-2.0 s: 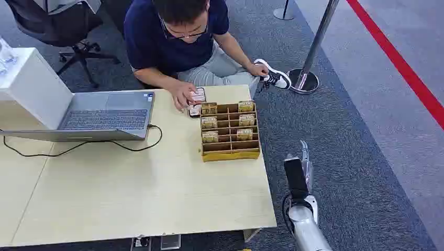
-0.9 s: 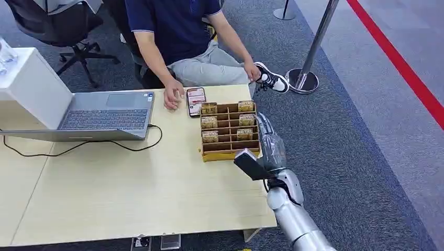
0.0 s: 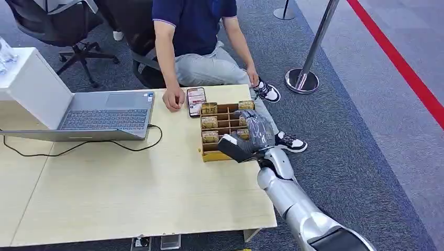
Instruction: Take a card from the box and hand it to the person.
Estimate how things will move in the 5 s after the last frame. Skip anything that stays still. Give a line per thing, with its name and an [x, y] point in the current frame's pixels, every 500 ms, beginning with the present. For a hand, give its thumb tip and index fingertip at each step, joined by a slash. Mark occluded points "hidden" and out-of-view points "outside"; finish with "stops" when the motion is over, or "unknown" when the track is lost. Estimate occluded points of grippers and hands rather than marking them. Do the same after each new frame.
robot hand: [232, 132]/[233, 113] [230, 128]/[228, 111] [232, 127]/[233, 122] [241, 129]/[241, 126] [245, 133]/[248, 128] [243, 130]/[241, 119] [243, 130]/[241, 121] [243, 133]/[242, 123] [243, 137]/[243, 125] stops
human hand on the left: [181, 103]/[178, 108] [181, 101]/[180, 105] [186, 100]/[182, 103] [187, 100]/[189, 100] [188, 100]/[193, 99] [187, 99]/[193, 98] [187, 100]/[191, 99] [186, 100]/[190, 101] [186, 101]/[188, 103] [187, 99]/[190, 102] [188, 100]/[192, 98]
human hand on the right: [252, 81]/[255, 87] [268, 78]/[271, 85] [268, 78]/[271, 84] [263, 85]/[266, 91] [260, 88]/[264, 95] [260, 89]/[264, 96] stops

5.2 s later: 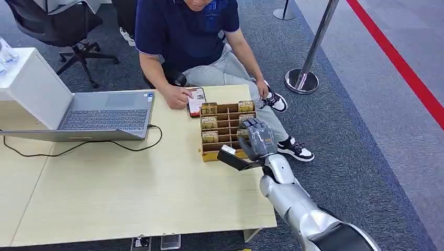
small tan card: [244, 135] [244, 135] [244, 135] [244, 135] [245, 135] [245, 135] [244, 133] [242, 130] [232, 124] [207, 125] [197, 122]
robot hand: [240, 137]/[241, 125] [241, 137]/[240, 120] [245, 134]/[243, 122] [245, 135]/[243, 121] [245, 135]/[241, 127] [245, 135]/[240, 132] [244, 134]/[242, 131] [243, 132]/[242, 128] [235, 124]/[235, 120] [215, 125]/[213, 121] [203, 123]/[202, 118]
human hand on the left: [188, 100]/[193, 97] [190, 100]/[198, 95] [186, 98]/[187, 103] [186, 99]/[187, 103] [187, 98]/[187, 102] [188, 98]/[187, 101] [188, 98]/[194, 97] [187, 98]/[191, 101] [186, 99]/[188, 103] [183, 94]/[191, 91] [188, 112]/[188, 120]
human hand on the right: [260, 92]/[264, 99] [260, 92]/[264, 99] [260, 92]/[264, 99] [260, 92]/[264, 99] [260, 92]/[264, 99] [260, 92]/[264, 99] [260, 92]/[264, 99] [260, 92]/[264, 99] [260, 92]/[264, 99] [260, 91]/[264, 97] [258, 85]/[262, 90]

